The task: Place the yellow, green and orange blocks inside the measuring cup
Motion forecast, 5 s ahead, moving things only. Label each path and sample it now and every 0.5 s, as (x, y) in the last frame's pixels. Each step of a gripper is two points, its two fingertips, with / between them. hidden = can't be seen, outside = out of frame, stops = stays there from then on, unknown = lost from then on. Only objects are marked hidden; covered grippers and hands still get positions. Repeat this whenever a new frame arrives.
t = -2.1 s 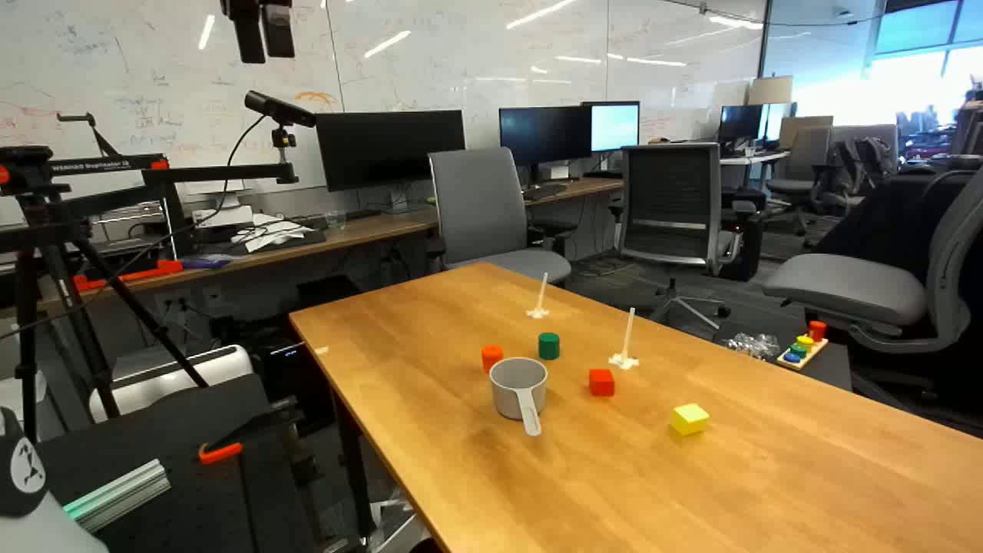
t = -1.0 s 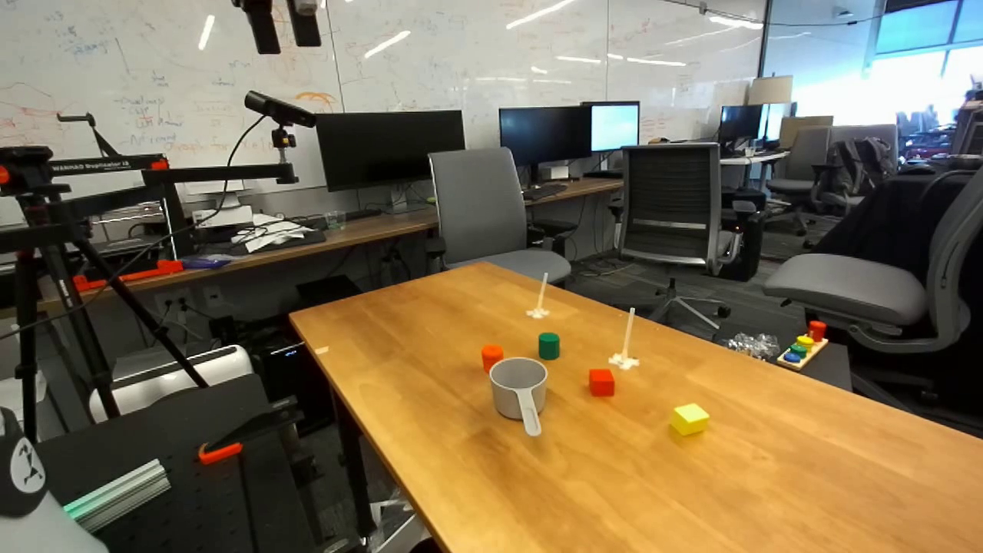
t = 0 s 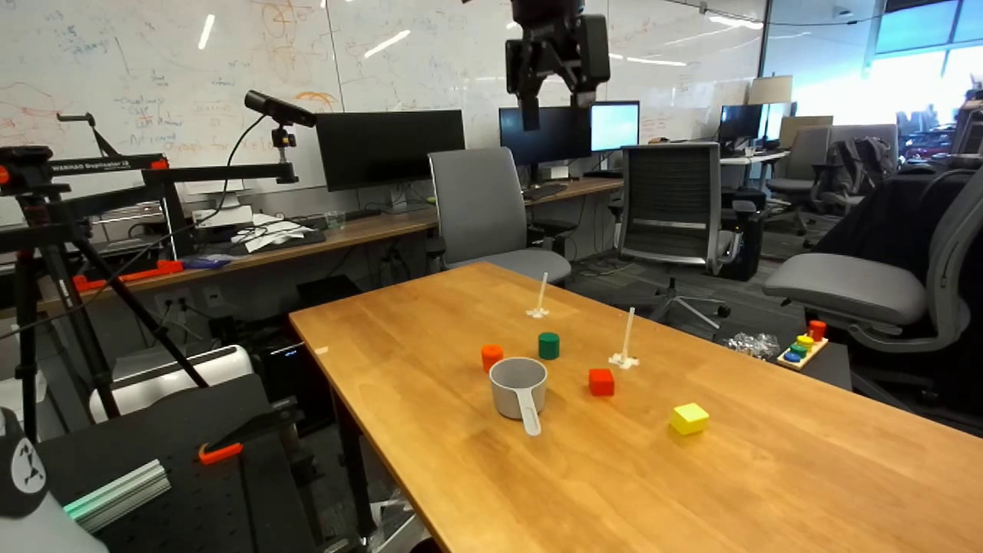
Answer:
gripper: (581, 130)/(535, 131) (642, 181)/(596, 177) (665, 211)/(617, 207) (741, 277)/(698, 265) (736, 325)/(720, 305) (728, 337)/(710, 318) (739, 355)/(702, 341) (771, 388)/(727, 373) (765, 394)/(720, 375) (723, 401)/(683, 378) (756, 441)/(709, 415)

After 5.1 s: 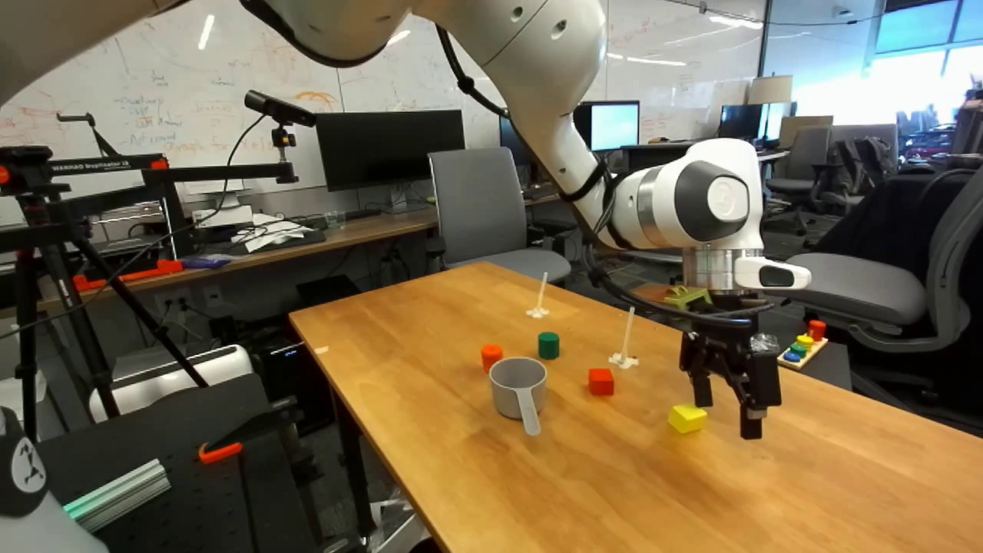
yellow cube: (687, 418) (684, 412) (683, 412) (683, 412) (684, 412) (687, 417) (711, 411) (726, 371) (697, 330) (622, 344) (573, 351)
gripper: (752, 439)/(706, 413) (745, 422)/(701, 399) (731, 409)/(689, 388) (712, 413)/(672, 393) (711, 419)/(669, 399) (702, 429)/(678, 417) (724, 426)/(706, 417) (748, 373)/(729, 367) (711, 334)/(694, 329) (631, 346)/(617, 342) (580, 353)/(567, 350)

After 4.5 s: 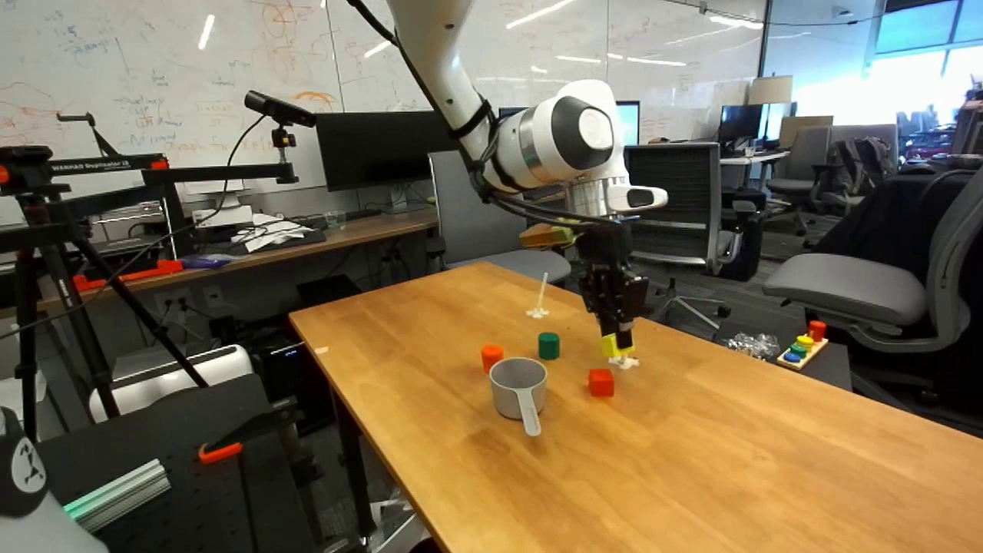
yellow cube: (617, 346) (570, 351) (552, 352) (534, 371) (522, 385) stops
gripper: (626, 347)/(613, 343) (577, 353)/(565, 351) (559, 352)/(547, 352) (548, 354)/(536, 354) (548, 353)/(521, 354) (579, 342)/(544, 344) (640, 323)/(592, 319) (618, 329)/(574, 320) (552, 333)/(516, 313) (554, 328)/(517, 312) (555, 322)/(515, 311)

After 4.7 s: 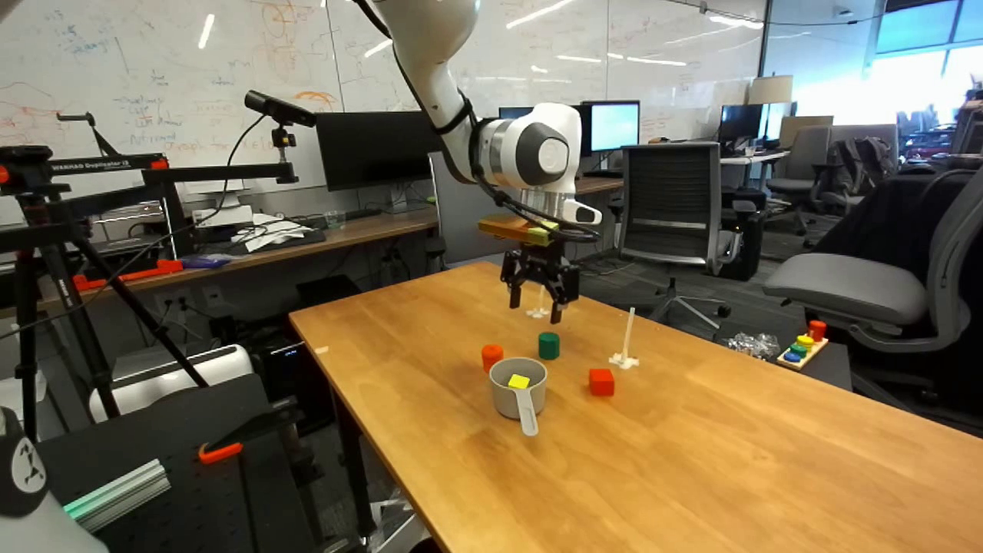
green cylinder block: (548, 346) (548, 346) (548, 346) (548, 346) (548, 345) (547, 344) (550, 312) (546, 292) (528, 319) (492, 355) (485, 357)
gripper: (555, 323)/(516, 309) (558, 327)/(518, 317) (572, 340)/(531, 330) (568, 349)/(529, 339) (557, 351)/(538, 347) (558, 351)/(540, 346) (561, 320)/(543, 316) (557, 298)/(538, 295) (543, 325)/(523, 321) (502, 366)/(483, 359) (496, 367)/(476, 360)

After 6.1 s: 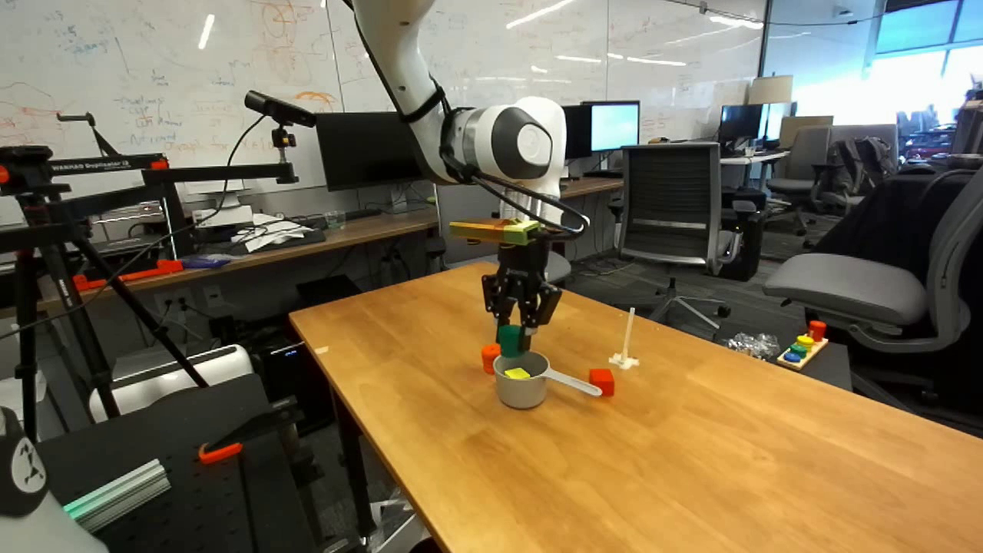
green cylinder block: (511, 341) (533, 365) stops
red-orange cube: (601, 383) (601, 383) (601, 383) (601, 382) (601, 382) (600, 380) (594, 377) (589, 374) (582, 371) (572, 368) (551, 341)
gripper: (524, 350)/(504, 344) (546, 347)/(506, 335) (565, 350)/(522, 337) (602, 344)/(557, 333) (621, 368)/(581, 351) (613, 392)/(588, 365) (610, 391)/(589, 364) (597, 394)/(575, 367) (579, 397)/(566, 383) (574, 389)/(561, 377) (555, 352)/(542, 346)

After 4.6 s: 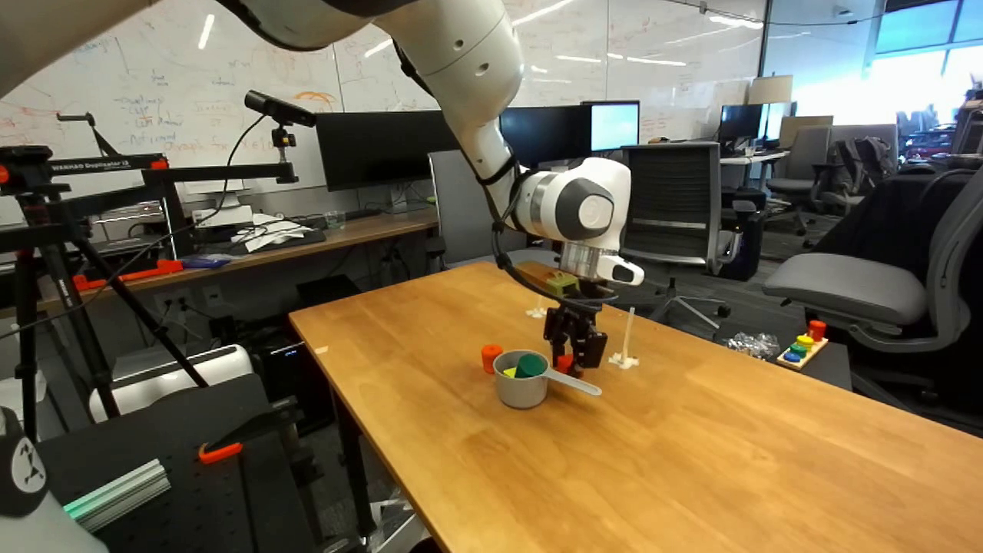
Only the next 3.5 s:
red-orange cube: (570, 367) (547, 336) (537, 320) (523, 323) (505, 335) (490, 345) (494, 348) (511, 347)
gripper: (572, 383)/(558, 372) (551, 346)/(539, 340) (540, 329)/(527, 324) (534, 333)/(521, 328) (511, 347)/(498, 341) (489, 357)/(476, 352) (496, 361)/(483, 355) (517, 359)/(499, 350)

